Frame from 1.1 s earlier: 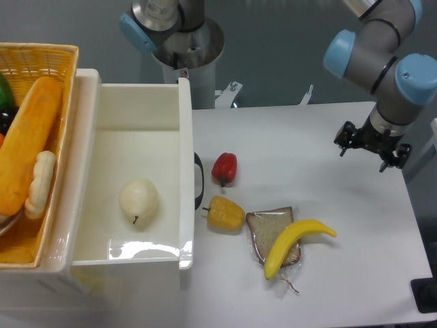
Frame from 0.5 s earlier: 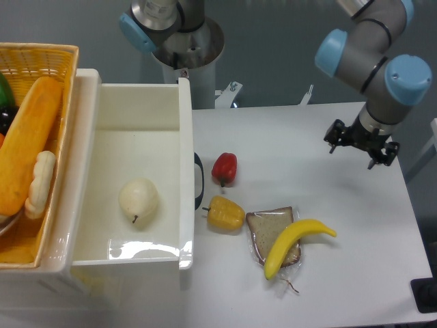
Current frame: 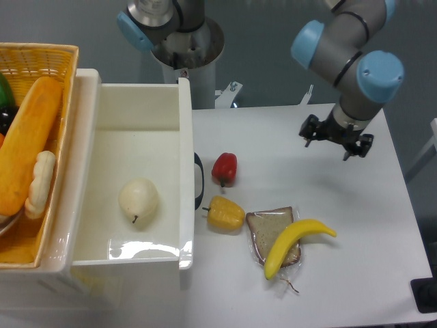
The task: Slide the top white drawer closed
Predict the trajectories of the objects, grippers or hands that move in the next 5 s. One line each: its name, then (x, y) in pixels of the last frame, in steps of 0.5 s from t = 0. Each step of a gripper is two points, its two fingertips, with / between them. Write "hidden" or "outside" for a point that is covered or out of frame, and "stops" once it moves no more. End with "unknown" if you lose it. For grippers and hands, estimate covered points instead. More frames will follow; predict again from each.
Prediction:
top white drawer: (133, 176) (133, 176) (133, 176) (133, 176) (133, 176) (132, 176) (119, 178) (96, 180) (72, 182) (56, 183) (47, 184)
pale white pear: (139, 200) (139, 200) (139, 200) (139, 200) (139, 200) (137, 200) (124, 200) (102, 201) (87, 202) hidden hidden
gripper: (343, 156)/(309, 144) (310, 166)/(281, 158) (277, 179)/(264, 175) (241, 168)/(237, 167) (225, 182)/(223, 181) (205, 191)/(202, 190) (193, 193)/(190, 192) (170, 194)/(167, 193) (143, 195)/(141, 195) (123, 202)/(120, 201) (113, 209)/(110, 208)

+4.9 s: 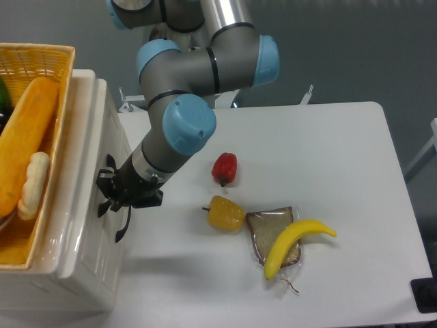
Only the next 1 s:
gripper: (116, 207)/(113, 207) (114, 213)/(105, 209) (209, 217)/(168, 206)

